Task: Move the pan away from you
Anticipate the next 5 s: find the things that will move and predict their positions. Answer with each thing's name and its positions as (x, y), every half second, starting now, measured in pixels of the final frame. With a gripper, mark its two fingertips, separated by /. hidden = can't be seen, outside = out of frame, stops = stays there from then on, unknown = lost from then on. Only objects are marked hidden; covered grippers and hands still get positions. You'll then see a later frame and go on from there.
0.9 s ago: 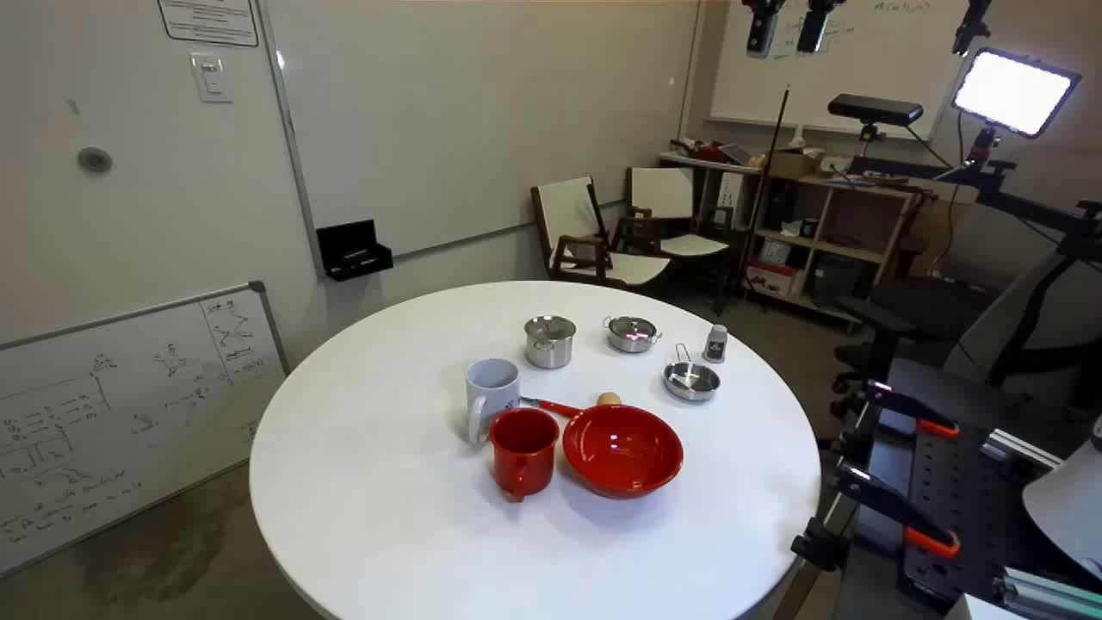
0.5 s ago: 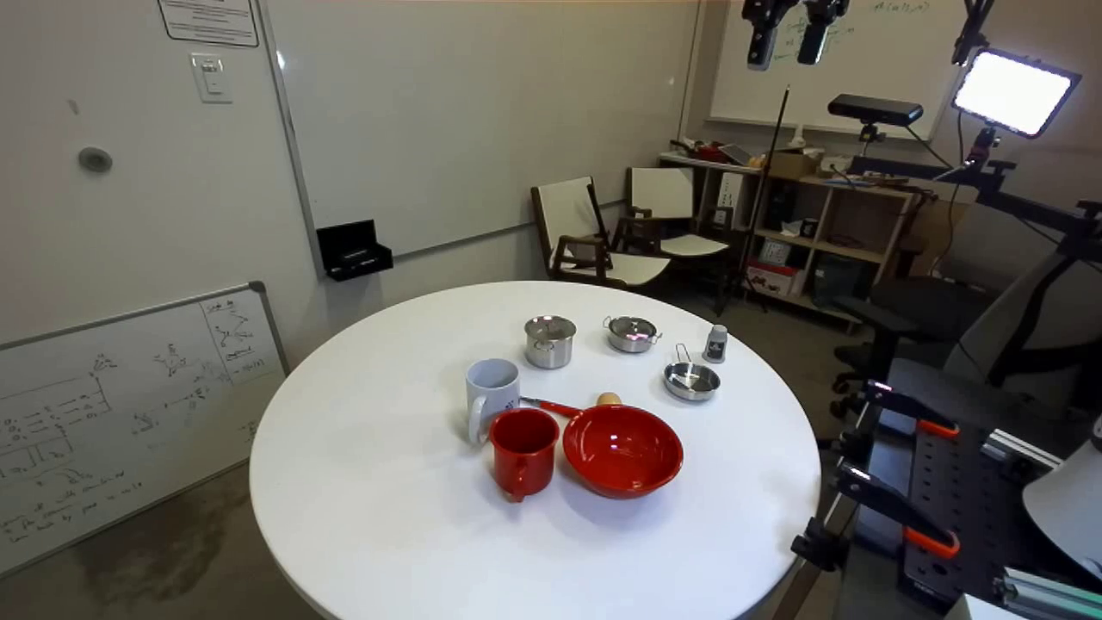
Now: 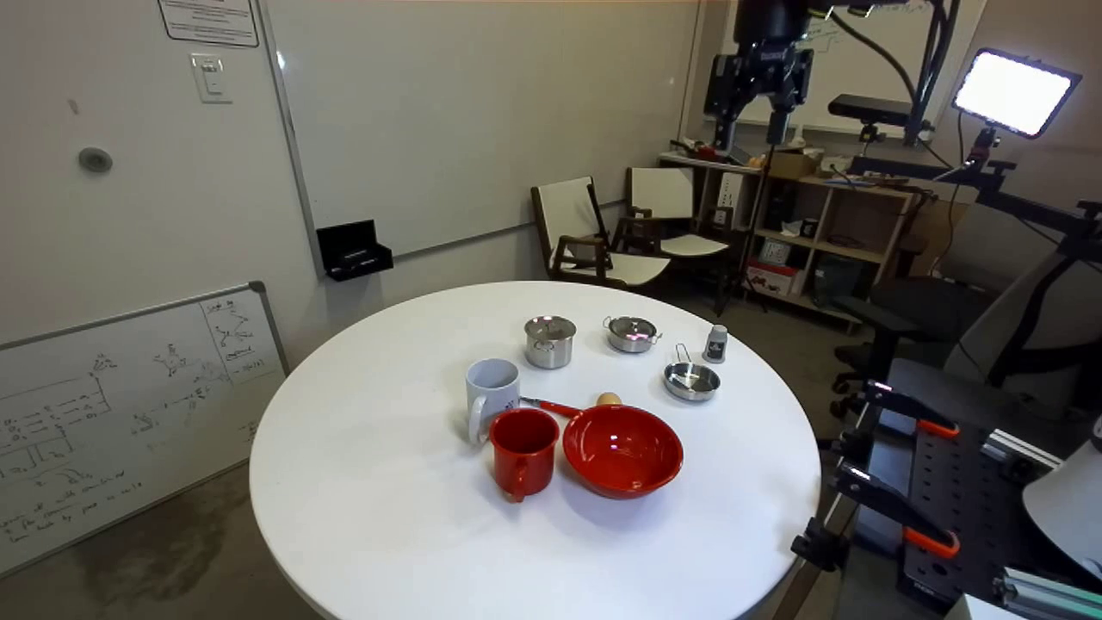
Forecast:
gripper: (771, 142)/(723, 153) (725, 223)/(677, 235) (713, 287)/(663, 297) (696, 332)/(645, 341) (693, 330)/(642, 339) (692, 350)/(642, 351) (695, 368)/(645, 365) (698, 376)/(649, 374) (693, 384)/(653, 382) (676, 385)/(665, 384) (672, 384)/(669, 383)

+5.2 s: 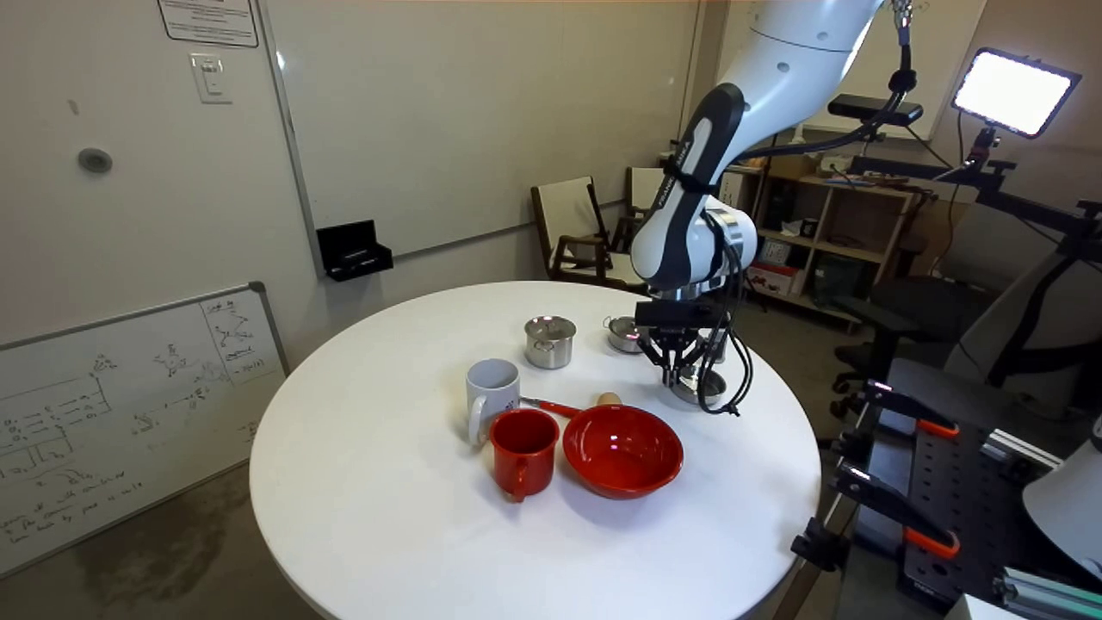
small steel frying pan: (697, 382) (691, 370) (682, 353) (676, 349) (663, 354) (654, 361) (645, 367) (634, 368) stops
gripper: (672, 383)/(669, 383) (668, 370)/(665, 370) (661, 355)/(658, 355) (655, 358)/(653, 359) (650, 368)/(648, 370) (654, 374)/(653, 376) (651, 381)/(651, 383) (641, 380)/(642, 383) (641, 379)/(646, 396) (642, 369)/(647, 389) (639, 341)/(637, 360)

